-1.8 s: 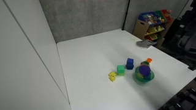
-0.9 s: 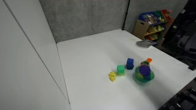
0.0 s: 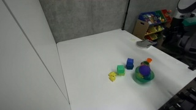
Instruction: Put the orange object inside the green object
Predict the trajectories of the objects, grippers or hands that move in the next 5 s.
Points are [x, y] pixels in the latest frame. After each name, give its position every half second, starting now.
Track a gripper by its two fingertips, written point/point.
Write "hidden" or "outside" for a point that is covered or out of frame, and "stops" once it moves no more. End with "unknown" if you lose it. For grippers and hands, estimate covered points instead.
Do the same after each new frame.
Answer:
small orange cup: [149, 61] [149, 61] [149, 61] [149, 61] [149, 61] [149, 61] [149, 60] [149, 60] [149, 60] [148, 59] [146, 57]
gripper: [174, 38]/[165, 40] [168, 44]/[160, 46] [165, 46]/[158, 48] [164, 47]/[157, 49] [163, 52]/[156, 54] [161, 55]/[154, 57] [159, 57]/[152, 59] [156, 58]/[151, 60] [154, 59]/[152, 60] [151, 58]/[150, 59] [147, 56]/[147, 56]

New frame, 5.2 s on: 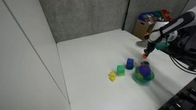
small orange cup: [145, 56] [146, 58] [147, 61] [147, 62] [147, 62] [146, 63] stops
gripper: [147, 56]/[146, 56] [148, 57]/[147, 58] [149, 60]/[149, 61] [150, 61]/[149, 61] [151, 61]/[148, 62] [153, 59]/[147, 62] [150, 59]/[144, 61] [148, 58]/[142, 60] [148, 60]/[142, 62] [148, 62]/[143, 64] [148, 61]/[143, 63]

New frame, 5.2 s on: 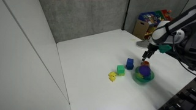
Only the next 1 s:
gripper: [149, 58]/[143, 61] [150, 53]/[144, 55] [161, 51]/[153, 55]

